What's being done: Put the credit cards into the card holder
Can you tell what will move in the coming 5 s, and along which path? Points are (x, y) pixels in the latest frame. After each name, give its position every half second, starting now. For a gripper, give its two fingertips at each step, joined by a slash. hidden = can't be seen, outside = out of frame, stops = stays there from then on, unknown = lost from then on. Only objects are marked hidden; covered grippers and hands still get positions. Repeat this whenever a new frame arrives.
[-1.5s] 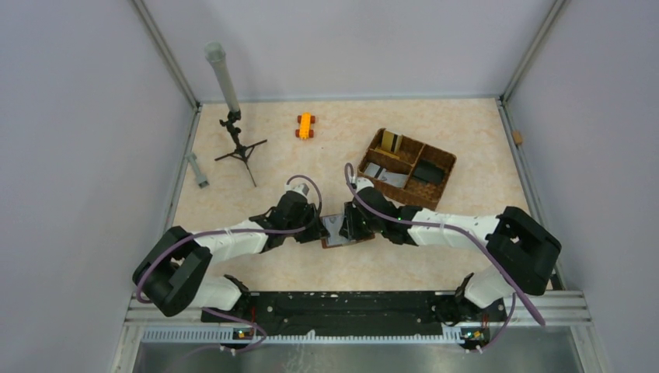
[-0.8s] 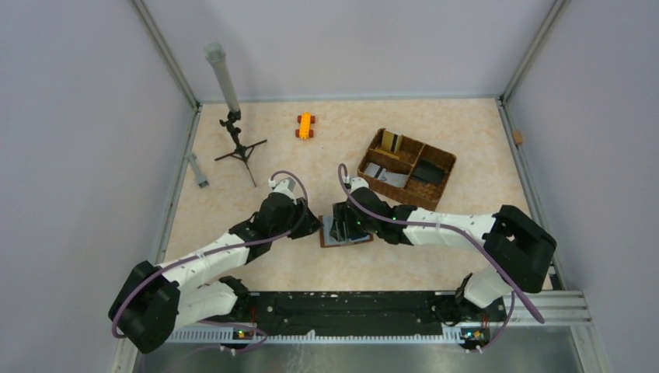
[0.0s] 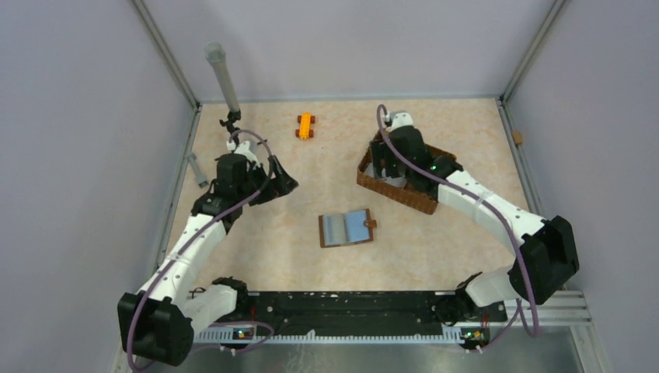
gold credit card with black stripe: hidden hidden (390, 144) (391, 145) (391, 145) (391, 143) (392, 142) (394, 140) (395, 136) hidden (345, 201)
robot's left gripper: (272, 192)/(295, 183) (237, 182)/(266, 176) (235, 183)/(264, 177) (241, 184)/(269, 179) (243, 185)/(271, 180) (243, 185)/(271, 180) (244, 185)/(271, 180) (244, 185)/(272, 180) (245, 185)/(273, 180) (267, 184)/(290, 182) (314, 201)/(328, 211)
robot's right gripper: (376, 165)/(401, 160) (391, 139)/(413, 128) (394, 137)/(408, 126) (398, 133)/(405, 128) (399, 134)/(400, 133) (395, 134)/(395, 134) (394, 134)/(394, 134) (399, 128)/(399, 128) (408, 119)/(408, 119) (398, 125)/(398, 125) (353, 198)/(353, 197)

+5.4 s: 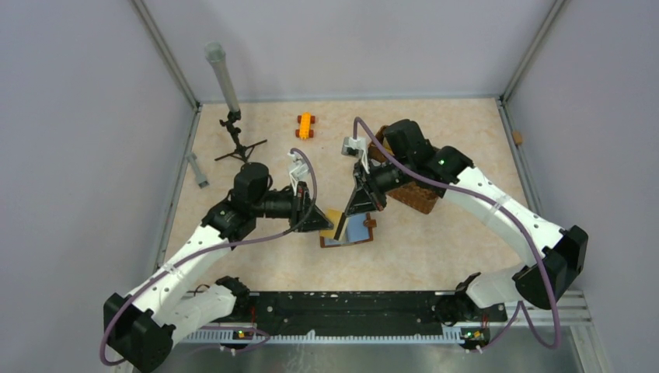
gold credit card with black stripe: (335, 225) (334, 217) (339, 204) (350, 224) (351, 225) (350, 227) (348, 228) stops
robot's left gripper: (332, 223)/(333, 225) (333, 219)/(333, 219) (321, 206)/(334, 211) (314, 234)/(327, 229) (315, 236)/(326, 232) (318, 237)/(325, 234) (320, 235)/(324, 234) stops
robot's right gripper: (345, 213)/(345, 213) (336, 223)/(340, 214) (340, 207)/(340, 207) (350, 227)/(350, 227) (351, 226)/(351, 226) (350, 229)/(350, 229) (350, 232)/(350, 232) stops

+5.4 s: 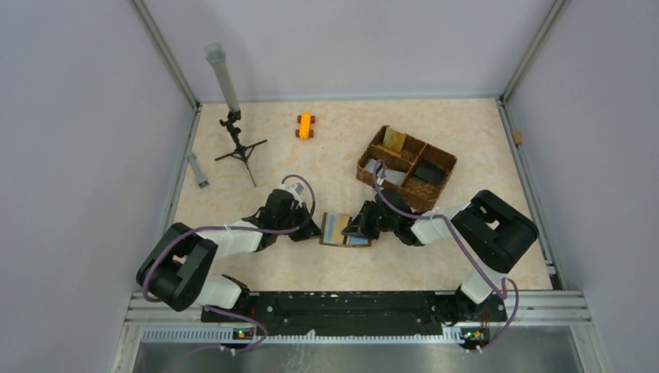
robot's left gripper: (323, 233)/(323, 233) (323, 233)/(323, 233) (322, 233)/(322, 233) (322, 233)/(322, 233) (322, 233)/(322, 233) (322, 234)/(322, 234) (323, 234)/(323, 234) (312, 234)/(318, 232) (284, 217)/(308, 212) (245, 184)/(273, 179) (245, 188)/(273, 184)
robot's right gripper: (344, 233)/(344, 233) (347, 235)/(347, 235) (342, 233)/(343, 234) (342, 230)/(351, 232) (354, 231)/(364, 232) (350, 228)/(353, 229) (343, 226)/(344, 227) (343, 219)/(352, 220) (378, 173)/(401, 169) (400, 145)/(421, 137) (394, 138)/(410, 128)

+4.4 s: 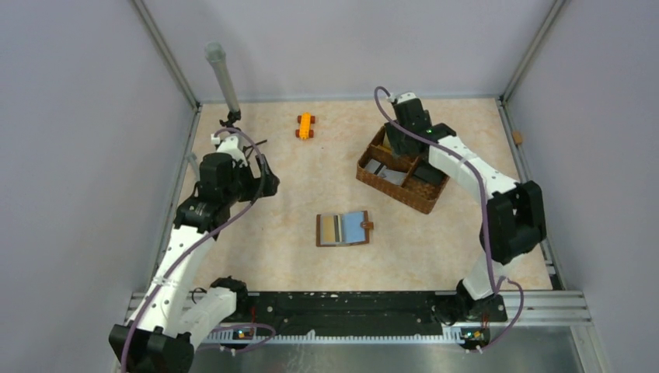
robot's right gripper: (401, 149)/(423, 142) (394, 139)/(411, 129) (398, 131)/(409, 124) (401, 129)/(405, 126) (397, 133)/(406, 125) (398, 133)/(405, 128) (400, 133)/(404, 129) (402, 132)/(405, 129) (403, 131)/(406, 129) (406, 129)/(407, 128) (410, 124)/(411, 124)

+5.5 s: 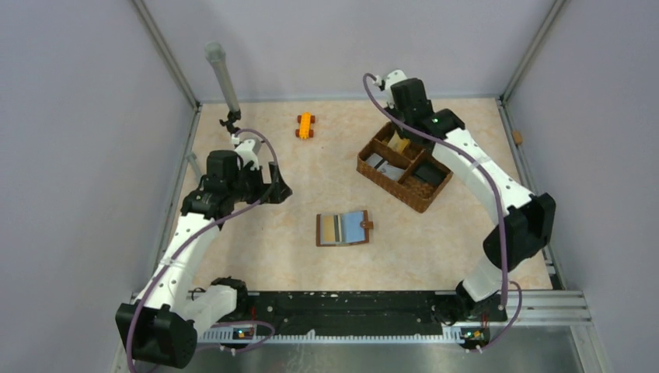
gold credit card: (399, 141) (357, 205) (338, 238) (334, 241) (335, 237) (334, 233) (335, 230) stops
robot's left gripper: (265, 191)/(290, 191) (314, 204)/(329, 217) (330, 224)/(335, 231) (330, 236)/(330, 236) (333, 230)/(333, 230) (330, 227)/(330, 227) (331, 228)/(331, 228) (331, 222)/(331, 222) stops
robot's right gripper: (407, 123)/(407, 123) (359, 196)/(359, 196) (343, 229)/(343, 229) (352, 227)/(363, 218) (364, 230)/(380, 231) (358, 229)/(370, 230) (364, 226)/(366, 226) stops

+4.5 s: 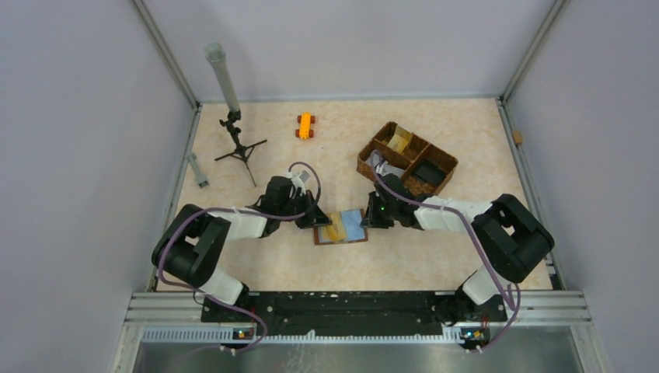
gold credit card: (336, 228) (338, 228) (340, 227) (341, 227) (342, 227) (345, 227) (347, 227) (349, 226) stops
robot's left gripper: (331, 221)/(331, 221) (333, 222)/(333, 222) (336, 222)/(336, 222) (338, 222)/(338, 222) (336, 223)/(336, 223) (340, 222)/(340, 222) (338, 221)/(343, 219) (334, 223)/(339, 221) (347, 224)/(350, 223) (350, 224)/(354, 223) (328, 215)/(339, 213)

